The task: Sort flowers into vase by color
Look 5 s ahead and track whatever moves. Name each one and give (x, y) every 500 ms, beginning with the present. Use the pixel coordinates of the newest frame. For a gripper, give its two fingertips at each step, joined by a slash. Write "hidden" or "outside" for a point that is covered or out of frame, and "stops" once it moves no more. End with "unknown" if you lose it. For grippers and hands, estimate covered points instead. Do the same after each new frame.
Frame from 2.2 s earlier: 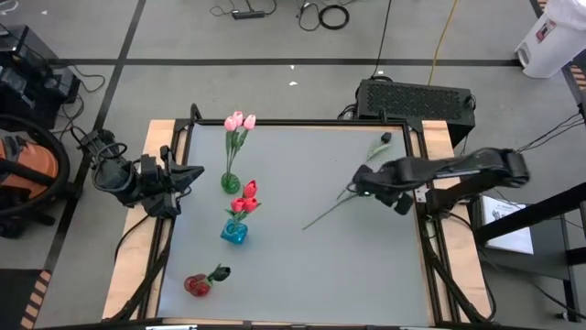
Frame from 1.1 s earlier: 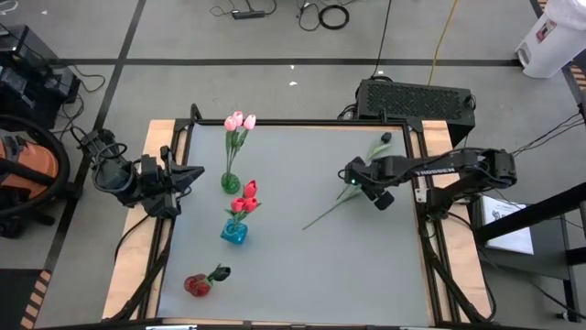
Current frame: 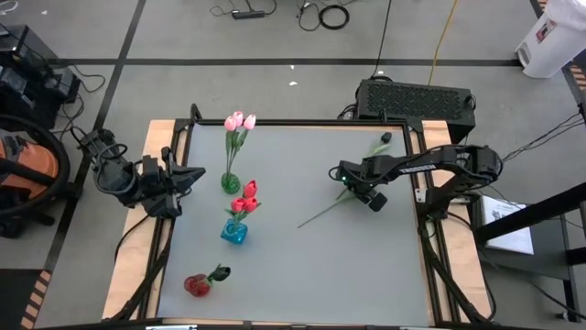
black tulip with green stem: (350, 197) (350, 200) (342, 195) (326, 167) (313, 142) (302, 120) (291, 102) (285, 106) (266, 112) (253, 121) (252, 128)
robot's left gripper: (206, 171)/(206, 172) (206, 171)/(206, 173) (206, 171)/(206, 173) (204, 170)/(204, 171) (201, 165)/(201, 166) (195, 156)/(195, 161) (185, 141)/(185, 146) (181, 135)/(181, 141) (193, 135)/(194, 141) (238, 142)/(240, 149) (255, 136)/(257, 142)
robot's right gripper: (351, 191)/(358, 197) (354, 195)/(354, 196) (346, 190)/(346, 190) (330, 161)/(330, 161) (314, 128)/(314, 128) (297, 109)/(297, 109) (290, 95)/(290, 95) (284, 99)/(284, 99) (262, 107)/(262, 107) (249, 118)/(249, 117) (249, 128)/(249, 128)

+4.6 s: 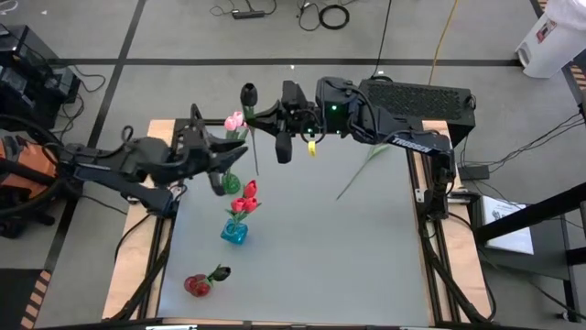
black tulip with green stem: (251, 123) (253, 129) (254, 132) (254, 131) (252, 129) (247, 127) (229, 125) (201, 138) (187, 179) (169, 188) (152, 196)
robot's left gripper: (244, 142)/(246, 148) (255, 135)/(257, 141) (256, 135)/(258, 141) (256, 137)/(257, 138) (256, 136)/(256, 136) (256, 136)/(256, 136) (231, 126)/(231, 126) (208, 144)/(208, 144) (184, 190)/(184, 190) (157, 196)/(156, 196) (160, 197)/(160, 198)
robot's right gripper: (248, 119)/(248, 119) (249, 129)/(249, 129) (250, 131)/(250, 130) (250, 131)/(250, 129) (251, 131)/(252, 129) (257, 133)/(260, 122) (289, 122)/(294, 110) (300, 128)/(306, 118) (297, 126)/(304, 117) stops

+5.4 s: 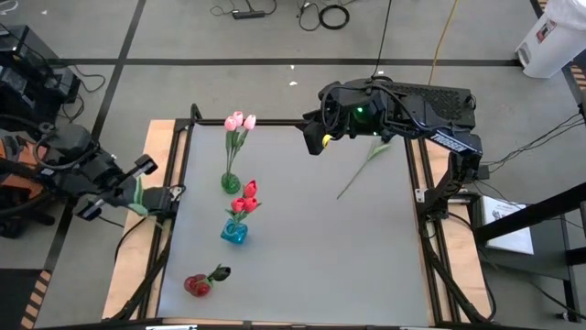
black tulip with green stem: (137, 204) (123, 225) (131, 239) (160, 253) (175, 269) (177, 278) (181, 287) (184, 290) (185, 289) (186, 289) (193, 292)
robot's left gripper: (144, 214)/(144, 214) (125, 233)/(125, 233) (136, 248)/(136, 248) (169, 262)/(168, 262) (177, 272)/(177, 272) (172, 281)/(172, 281) (177, 291)/(176, 291) (181, 294)/(181, 294) (183, 293)/(180, 295) (184, 292)/(180, 295) (192, 287)/(175, 298)

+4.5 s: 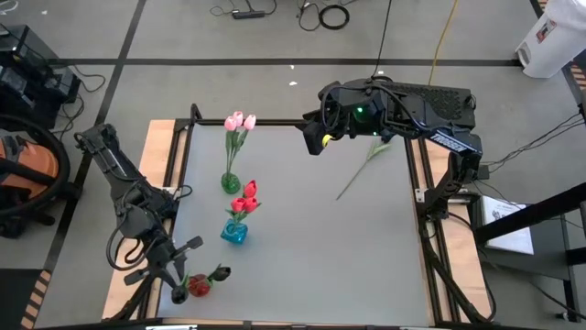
black tulip with green stem: (186, 289) (193, 292) (199, 294) stops
robot's left gripper: (184, 292)/(180, 295) (192, 287)/(175, 298) (198, 254)/(184, 268) (187, 221)/(174, 237) (181, 152)/(179, 168) (182, 144)/(183, 159) (180, 139)/(183, 153) (180, 138)/(181, 152) (176, 128)/(181, 140) (172, 122)/(180, 135) (180, 133)/(187, 148)

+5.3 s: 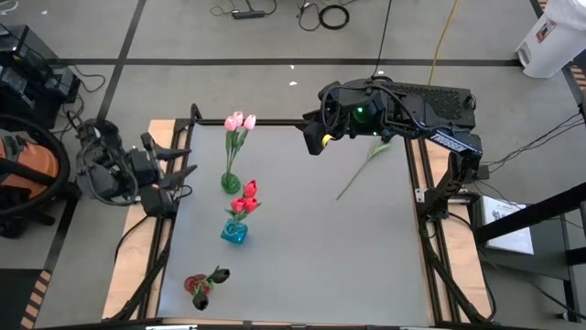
robot's left gripper: (192, 152)/(198, 167) (204, 168)/(209, 183) stops
robot's right gripper: (296, 124)/(303, 117) (296, 124)/(303, 117) (293, 120)/(300, 113) (302, 140)/(307, 129) (336, 130)/(343, 119) (389, 121)/(396, 110) (380, 142)/(386, 131) (372, 147)/(379, 140) (363, 147)/(371, 142) (363, 147)/(371, 147) (372, 151)/(379, 155)

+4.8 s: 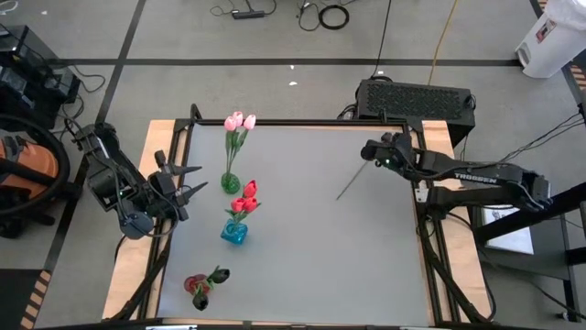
black tulip with green stem: (368, 160) (368, 160) (368, 160) (368, 160) (367, 160) (366, 160) (364, 160) (362, 156) (362, 145) (359, 140) (344, 141)
robot's left gripper: (202, 168)/(208, 182) (204, 171)/(210, 185) (205, 171)/(210, 186) (205, 172)/(210, 187) (205, 173)/(210, 188) (205, 174)/(210, 188) (205, 174)/(210, 188) (205, 174)/(210, 188) (207, 184)/(209, 199) (203, 205)/(200, 220) (187, 222)/(183, 236)
robot's right gripper: (373, 147)/(381, 150) (379, 154)/(386, 159) (372, 157)/(380, 161) (367, 157)/(374, 162) (364, 153)/(371, 158) (364, 155)/(370, 158) (366, 157)/(366, 157) (362, 151)/(362, 151) (362, 142)/(362, 142) (360, 138)/(360, 138) (342, 140)/(342, 140)

